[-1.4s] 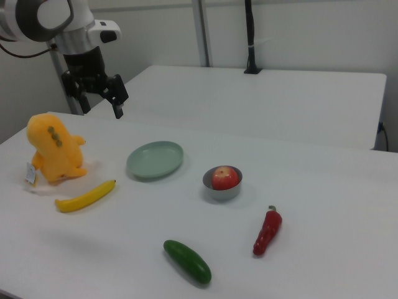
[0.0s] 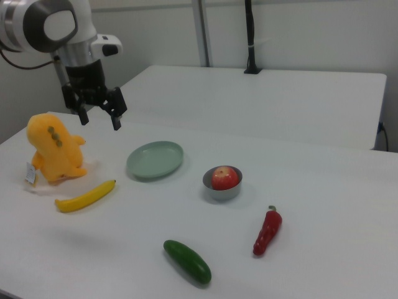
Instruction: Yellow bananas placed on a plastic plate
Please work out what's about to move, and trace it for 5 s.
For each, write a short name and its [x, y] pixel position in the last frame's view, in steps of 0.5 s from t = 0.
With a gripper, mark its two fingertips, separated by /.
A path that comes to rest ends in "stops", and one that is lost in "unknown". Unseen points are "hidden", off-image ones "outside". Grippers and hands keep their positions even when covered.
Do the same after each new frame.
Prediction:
yellow banana: [86, 198] [86, 198] [86, 198] [86, 198] [85, 199] [82, 202] [100, 182] [121, 160] [138, 152] [155, 151] [155, 154]
gripper: [116, 129]/[87, 125] [89, 157]/[67, 149] [82, 182]/[64, 172] [91, 193]/[76, 181] [99, 201]/[85, 191] [94, 201]/[88, 198] [101, 195]/[95, 192] [130, 159]/[124, 156] [152, 149]/[146, 145] [165, 151]/[160, 147] [168, 156]/[157, 151]

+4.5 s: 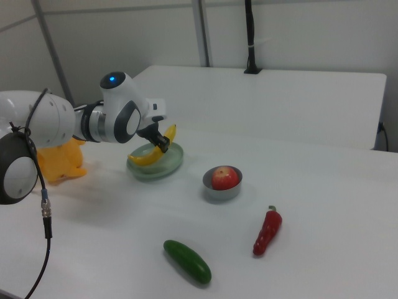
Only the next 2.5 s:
yellow banana: [155, 151] [155, 154] [156, 157] stops
gripper: [165, 150]/[160, 147] [168, 156]/[157, 151] [170, 152]/[152, 142] [142, 130]/[123, 123] [98, 123]/[79, 115] [98, 123]/[73, 115]

